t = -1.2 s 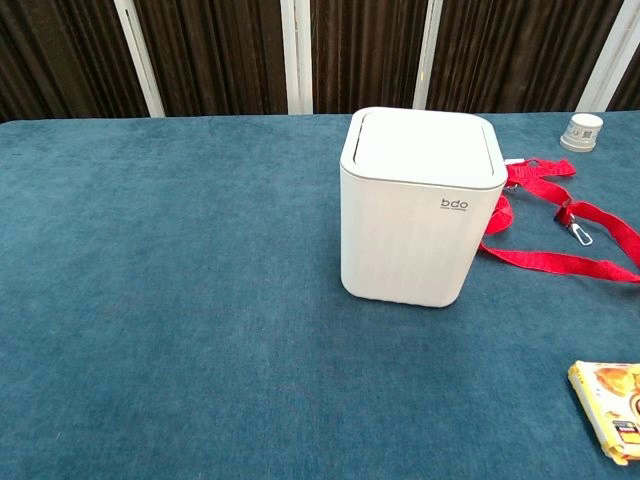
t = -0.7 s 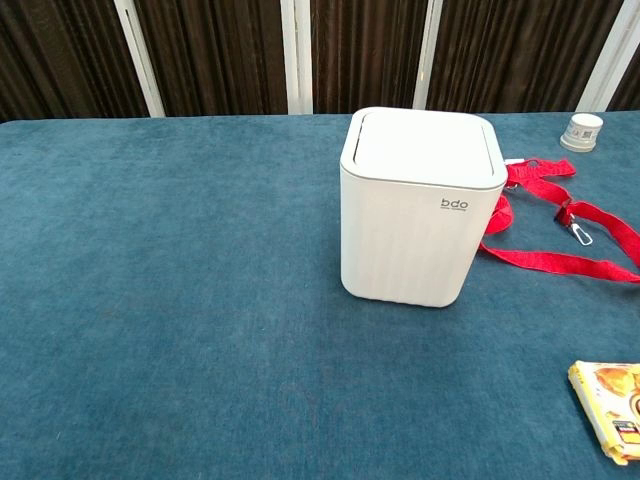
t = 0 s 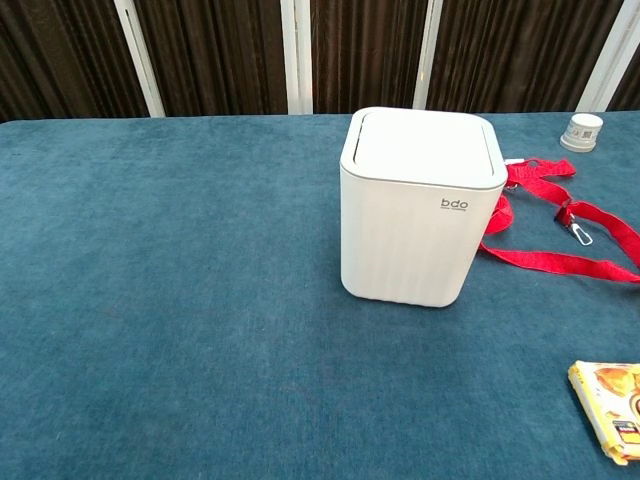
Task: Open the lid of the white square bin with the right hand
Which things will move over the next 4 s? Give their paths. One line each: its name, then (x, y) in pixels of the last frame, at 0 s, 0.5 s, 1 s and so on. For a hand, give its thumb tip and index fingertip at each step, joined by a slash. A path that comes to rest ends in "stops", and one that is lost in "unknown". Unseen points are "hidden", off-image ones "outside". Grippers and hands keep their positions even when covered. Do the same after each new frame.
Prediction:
white square bin lid: (424, 147) (424, 147) (424, 147) (424, 147) (424, 147) (424, 148) (426, 136) (429, 105) (428, 86)
five-fingered robot hand: outside outside (620, 119)/(538, 71) (585, 152)/(488, 106) (555, 180)/(461, 137) (544, 193)/(455, 158) (555, 177)/(472, 142) (574, 148)/(495, 105) outside

